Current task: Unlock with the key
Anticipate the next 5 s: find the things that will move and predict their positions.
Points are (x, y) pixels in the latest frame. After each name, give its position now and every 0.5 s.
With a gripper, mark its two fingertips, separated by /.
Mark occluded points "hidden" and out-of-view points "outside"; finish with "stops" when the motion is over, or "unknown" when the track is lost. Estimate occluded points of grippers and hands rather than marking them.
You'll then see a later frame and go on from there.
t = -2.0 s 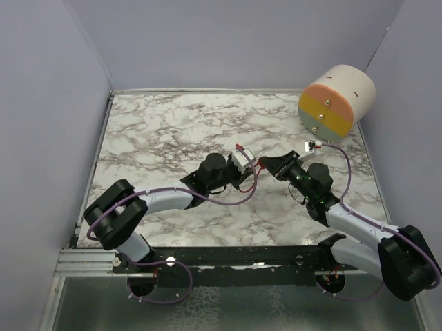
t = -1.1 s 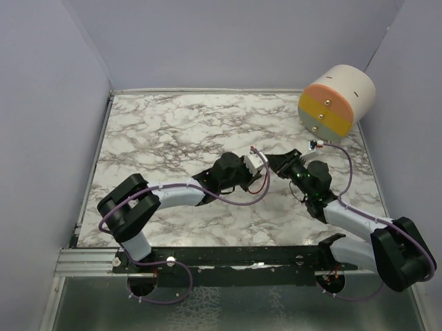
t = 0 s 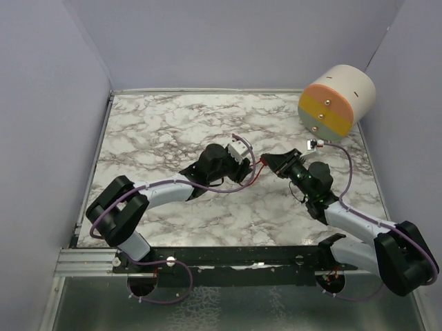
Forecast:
red cable padlock: (255, 171) (252, 174) (252, 173) (252, 173) (251, 172) (250, 171) (245, 173) (242, 173) (239, 174) (236, 174) (233, 174)
small silver key: hidden hidden hidden hidden hidden hidden (259, 159) (255, 160) (253, 163) (250, 162) (247, 161)
robot's left gripper: (244, 160)/(251, 168) (250, 155)/(259, 167) (258, 165)/(266, 178) (259, 161)/(266, 173) (261, 160)/(266, 167) (260, 159)/(265, 165) (250, 164)/(256, 170) (249, 164)/(254, 171) (246, 166)/(250, 172) (243, 166)/(247, 171) (242, 167)/(245, 172)
robot's right gripper: (263, 155)/(265, 156) (261, 158)/(263, 159) (260, 158)/(262, 159) (259, 158)/(261, 159) (259, 157)/(261, 158) (258, 155)/(263, 157) (260, 153)/(266, 156) (260, 155)/(267, 157) (261, 155)/(266, 155) (256, 158)/(261, 156) (252, 161)/(254, 159)

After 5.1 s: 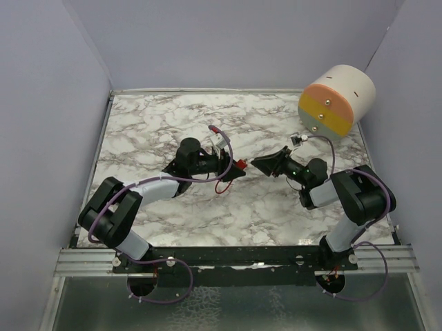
red cable padlock: (232, 174) (233, 174) (233, 170) (233, 170) (234, 169) (236, 168) (238, 168) stops
robot's left gripper: (242, 167)/(245, 172) (243, 168)/(246, 173) (244, 164)/(246, 168) (243, 165)/(246, 169) (246, 161)/(249, 166) (249, 162)/(251, 167) (249, 162)/(252, 167) (249, 160)/(253, 165) (247, 158)/(252, 163) stops
robot's right gripper: (251, 161)/(254, 159) (250, 158)/(252, 155) (250, 155)/(252, 152) (250, 152)/(251, 149) (248, 151)/(249, 149) (248, 152)/(248, 150) (248, 152)/(248, 151) (248, 152)/(249, 151) (249, 150)/(249, 149) stops

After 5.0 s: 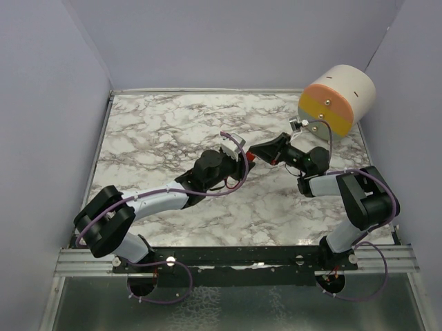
robot's left gripper: (246, 157)/(253, 161) (237, 155)/(244, 159) (235, 156)/(242, 160) (241, 157)/(248, 162) (248, 157)/(255, 161) (251, 158)/(258, 163) (251, 159)/(257, 164) (250, 159)/(256, 164) (246, 161)/(253, 167) (240, 163)/(248, 169) (233, 160)/(240, 165)
robot's right gripper: (250, 148)/(250, 148) (250, 149)/(251, 147) (250, 146)/(255, 143) (252, 149)/(259, 148) (251, 153)/(257, 153) (252, 154)/(255, 154) (252, 155)/(255, 155) (252, 154)/(255, 155) (252, 155)/(254, 155) (255, 154)/(258, 154) (256, 155)/(258, 155)

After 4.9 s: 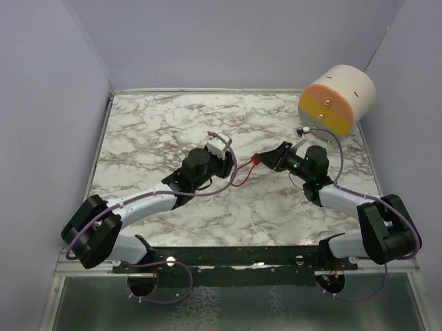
red cable padlock: (247, 168) (248, 168) (249, 168) (249, 168) (250, 169) (251, 169) (253, 168) (255, 167) (256, 165) (260, 163) (260, 164)
robot's left gripper: (229, 155)/(236, 160) (240, 165)/(246, 171) (248, 166)/(248, 167) (247, 166)/(247, 167) (248, 167)/(249, 167) (247, 168)/(247, 169) (251, 169)/(252, 169) (253, 167)/(253, 167) (255, 165)/(255, 165) (262, 163)/(263, 163) (258, 164)/(258, 165)
robot's right gripper: (256, 155)/(259, 156) (256, 155)/(258, 155) (255, 155)/(257, 155) (258, 152)/(260, 153) (259, 151)/(261, 151) (260, 153)/(262, 154) (262, 153)/(264, 153) (262, 151)/(265, 152) (263, 149)/(266, 150) (270, 144)/(272, 145) (269, 147)/(271, 148)

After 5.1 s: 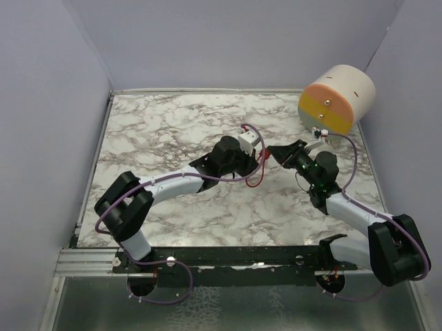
red cable padlock: (259, 165) (260, 161) (262, 158) (264, 155) (262, 158) (260, 161) (260, 163) (260, 165) stops
small silver key: hidden hidden hidden (274, 138) (271, 140) (269, 143) (269, 144) (270, 146) (271, 146) stops
robot's left gripper: (257, 164)/(258, 164) (258, 161)/(258, 162) (259, 160)/(259, 160) (263, 155)/(264, 155) (262, 158)/(262, 159) (260, 161)/(260, 161) (260, 166)/(261, 166) (260, 167)/(260, 167) (261, 167)/(261, 167) (263, 169)/(263, 169) (262, 165)/(263, 165)
robot's right gripper: (268, 147)/(270, 148) (266, 144)/(268, 145) (263, 144)/(267, 145) (258, 147)/(263, 148) (260, 149)/(264, 150) (261, 150)/(264, 151) (261, 150)/(263, 151) (262, 152)/(262, 152) (264, 150)/(265, 151) stops

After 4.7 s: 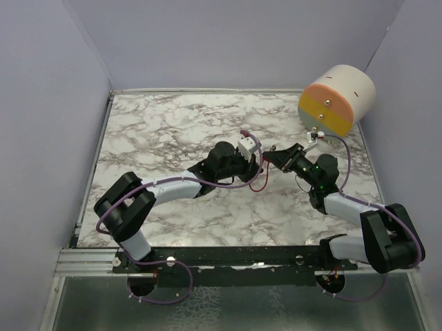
red cable padlock: (262, 168) (263, 166) (261, 164) (257, 162) (258, 161) (255, 160) (254, 160) (254, 160) (255, 160) (259, 159) (259, 159)
small silver key: (274, 148) (276, 146) (275, 144) (269, 141) (269, 140) stops
robot's left gripper: (263, 170)/(263, 170) (261, 162)/(261, 162) (263, 164)/(263, 164) (257, 161)/(257, 162) (256, 161)/(257, 161) (260, 160)/(261, 160) (250, 156)/(250, 157) (252, 158)/(252, 158) (257, 161)/(257, 161) (253, 154)/(253, 154) (258, 161)/(258, 161)
robot's right gripper: (265, 152)/(267, 153) (267, 149)/(268, 149) (268, 149)/(270, 149) (261, 146)/(262, 146) (261, 145)/(262, 145) (263, 142)/(264, 143) (259, 145)/(260, 145) (261, 144)/(263, 144) stops

